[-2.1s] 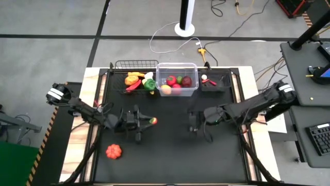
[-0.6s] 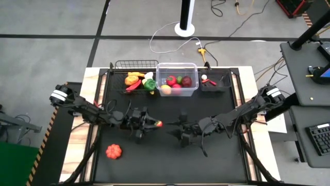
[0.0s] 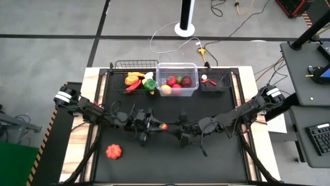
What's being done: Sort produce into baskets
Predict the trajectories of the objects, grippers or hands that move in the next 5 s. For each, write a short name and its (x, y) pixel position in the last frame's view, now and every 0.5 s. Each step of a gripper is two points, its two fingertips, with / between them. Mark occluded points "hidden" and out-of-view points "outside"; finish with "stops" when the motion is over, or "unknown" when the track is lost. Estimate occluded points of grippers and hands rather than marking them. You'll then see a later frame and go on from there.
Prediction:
red strawberry: (163, 127) (166, 128) (166, 128) (166, 127) (164, 118) (166, 88) hidden hidden hidden hidden hidden
left gripper: (163, 130)/(164, 124) (166, 131)/(166, 125) (166, 131)/(166, 125) (166, 131)/(166, 123) (161, 133)/(162, 123) (146, 134)/(146, 124) (143, 134)/(145, 126) (143, 134)/(145, 126) (143, 134)/(145, 126) (136, 143)/(141, 135) (118, 158)/(124, 147)
right gripper: (167, 132)/(166, 123) (167, 132)/(166, 123) (167, 131)/(167, 125) (166, 130)/(166, 125) (165, 120)/(166, 115) (168, 89)/(169, 84) (177, 84)/(178, 79) (177, 84)/(178, 79) (176, 85)/(179, 78) (176, 85)/(179, 78) (174, 88)/(176, 79)

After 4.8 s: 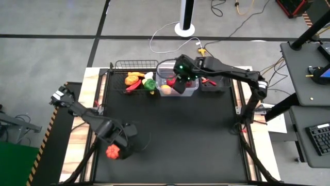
orange pumpkin: (113, 151) (113, 151) (113, 151) (113, 151) (113, 151) (113, 151) (113, 151) (114, 150) (114, 148) (114, 147) (115, 144)
left gripper: (122, 157)/(128, 147) (113, 160)/(118, 146) (113, 160)/(117, 146) (113, 160)/(117, 145) (113, 160)/(116, 145) (113, 159)/(115, 144) (113, 159)/(115, 144) (114, 158)/(114, 143) (114, 156)/(114, 142) (114, 153)/(114, 140) (115, 150)/(117, 138)

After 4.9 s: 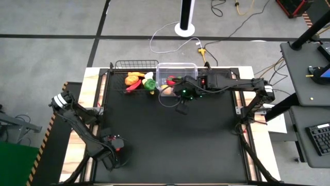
orange pumpkin: (114, 144) (119, 147) (135, 119) (133, 82) (132, 81) (132, 80) stops
left gripper: (114, 150)/(115, 137) (118, 153)/(121, 141) (137, 126)/(133, 113) (133, 88)/(133, 76) (133, 88)/(132, 75) (132, 87)/(131, 74) (132, 86)/(131, 73) (137, 93)/(133, 79) (143, 105)/(136, 92) (142, 104)/(134, 90) (136, 104)/(131, 89)
right gripper: (171, 88)/(171, 79) (171, 88)/(171, 79) (176, 88)/(177, 78) (179, 87)/(179, 76) (179, 87)/(179, 76) (179, 87)/(179, 76) (179, 87)/(179, 76) (179, 94)/(180, 84) (183, 106)/(185, 96) (192, 109)/(193, 101) (199, 113)/(199, 105)

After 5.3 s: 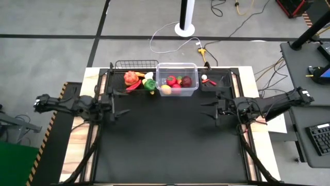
right gripper: (201, 113)/(200, 104) (208, 112)/(208, 104) (212, 110)/(213, 103) (211, 109)/(212, 101) stops

